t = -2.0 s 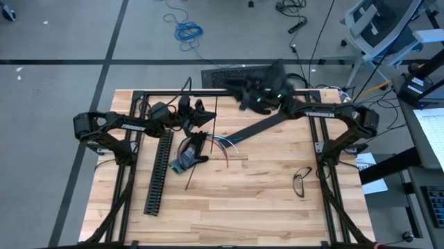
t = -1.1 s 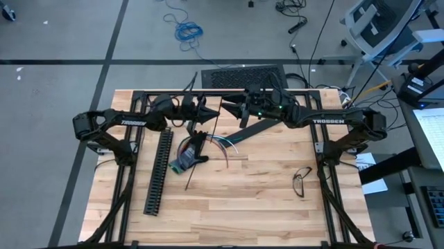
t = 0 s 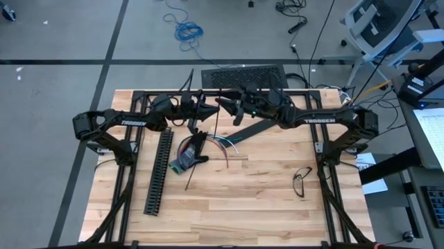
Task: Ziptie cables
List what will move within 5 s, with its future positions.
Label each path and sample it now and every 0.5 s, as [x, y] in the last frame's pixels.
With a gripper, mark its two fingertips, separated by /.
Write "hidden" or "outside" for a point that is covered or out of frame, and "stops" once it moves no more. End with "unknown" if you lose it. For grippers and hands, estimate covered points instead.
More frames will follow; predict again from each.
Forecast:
black zip tie: [217, 116] [217, 116] [217, 116] [217, 114] [217, 113] [219, 113] [220, 119] [215, 125] [209, 133] [202, 137] [204, 135]
robot's left gripper: [219, 109]/[219, 109] [219, 109]/[219, 109] [219, 109]/[219, 109] [219, 108]/[219, 108] [219, 104]/[219, 106] [215, 96]/[214, 104] [201, 104]/[202, 114] [202, 122]/[201, 128] [203, 142]/[201, 147] [201, 157]/[198, 161] [201, 158]/[198, 162]
robot's right gripper: [216, 98]/[217, 93] [213, 99]/[214, 95] [214, 95]/[214, 94] [215, 92]/[215, 92] [215, 92]/[215, 92] [217, 88]/[217, 88] [218, 86]/[218, 86] [217, 89]/[217, 89] [208, 101]/[208, 101] stops

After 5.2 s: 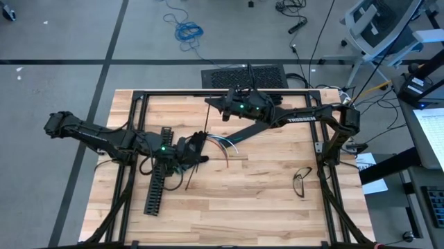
black zip tie: [204, 134] [204, 133] [204, 131] [205, 130] [208, 126] [210, 124] [211, 125] [211, 128] [209, 124] [206, 120] [204, 118]
robot's left gripper: [200, 158]/[197, 163] [201, 160]/[199, 163] [205, 155]/[203, 157] [204, 156]/[203, 157] [204, 158]/[204, 158] [209, 143]/[209, 143] [209, 134]/[209, 134] [212, 145]/[212, 145] [211, 132]/[211, 132] [209, 122]/[209, 122] [203, 109]/[203, 109]
robot's right gripper: [206, 99]/[206, 99] [206, 97]/[206, 97] [206, 96]/[206, 96] [207, 96]/[207, 96] [206, 99]/[206, 99] [206, 106]/[206, 106] [208, 103]/[208, 103] [208, 112]/[208, 112] [208, 108]/[208, 108] [208, 105]/[208, 105] [208, 103]/[208, 103]

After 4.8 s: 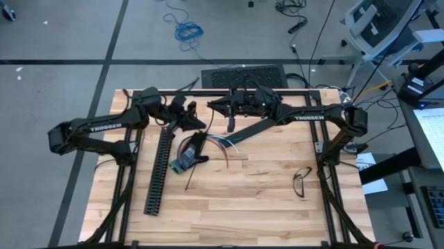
robot's left gripper: [205, 126]/[205, 126] [203, 109]/[203, 109] [207, 117]/[207, 117] [207, 115]/[207, 115] [207, 115]/[207, 115] [207, 115]/[207, 115] [207, 114]/[207, 114] [207, 112]/[207, 112] [207, 108]/[207, 108] stops
robot's right gripper: [208, 103]/[208, 103] [208, 101]/[208, 101] [200, 96]/[200, 96] [197, 102]/[197, 102] [197, 101]/[197, 101] [197, 103]/[197, 103] stops

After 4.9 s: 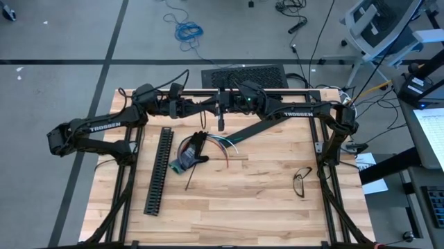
black zip tie: [203, 115] [203, 115] [203, 112] [203, 108] [206, 107] [211, 105] [215, 104] [221, 114] [210, 121] [205, 127] [205, 128]
robot's left gripper: [207, 108]/[205, 108] [207, 108]/[206, 109] [207, 109]/[206, 111] [209, 115]/[207, 118] [208, 112]/[206, 114] [207, 110]/[205, 112] [203, 127]/[200, 130] [201, 120]/[200, 125] [204, 126]/[202, 129] [205, 133]/[203, 136] [202, 126]/[201, 129]
robot's right gripper: [196, 106]/[196, 106] [197, 105]/[197, 105] [197, 102]/[197, 102] [198, 96]/[198, 96] [198, 96]/[198, 96] [199, 95]/[199, 95] [203, 88]/[203, 88] [214, 81]/[214, 81] [205, 83]/[205, 83] stops

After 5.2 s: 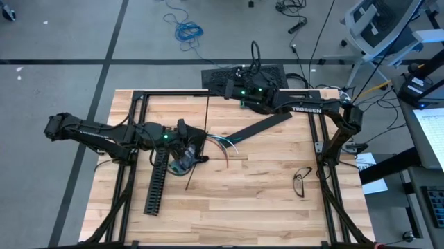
black zip tie: [205, 128] [204, 129] [204, 129] [206, 124] [206, 122] [207, 121] stops
robot's left gripper: [204, 132]/[203, 135] [206, 138]/[205, 141] [205, 143]/[204, 144] [206, 145]/[206, 145] [204, 133]/[204, 133] [209, 128]/[209, 128] [207, 122]/[207, 122] stops
robot's right gripper: [205, 84]/[205, 84] [204, 84]/[204, 84] [204, 84]/[204, 84] [203, 89]/[203, 89] [203, 104]/[203, 104] [201, 105]/[201, 105] stops

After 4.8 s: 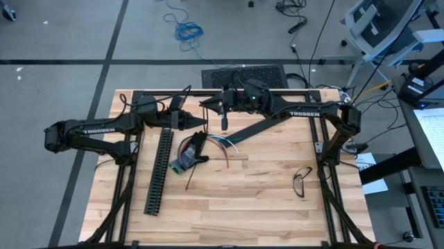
robot's left gripper: [207, 121]/[207, 121] [207, 120]/[207, 120] [207, 120]/[207, 120] [205, 114]/[205, 114] [204, 113]/[204, 113] [204, 111]/[202, 111] [201, 124]/[197, 125] [192, 102]/[191, 107] [200, 106]/[198, 109] stops
robot's right gripper: [200, 103]/[200, 103] [200, 104]/[200, 104] [199, 107]/[199, 107] [199, 110]/[199, 110] [199, 110]/[199, 110] [199, 110]/[199, 110] [199, 110]/[199, 110] [199, 112]/[199, 112] stops

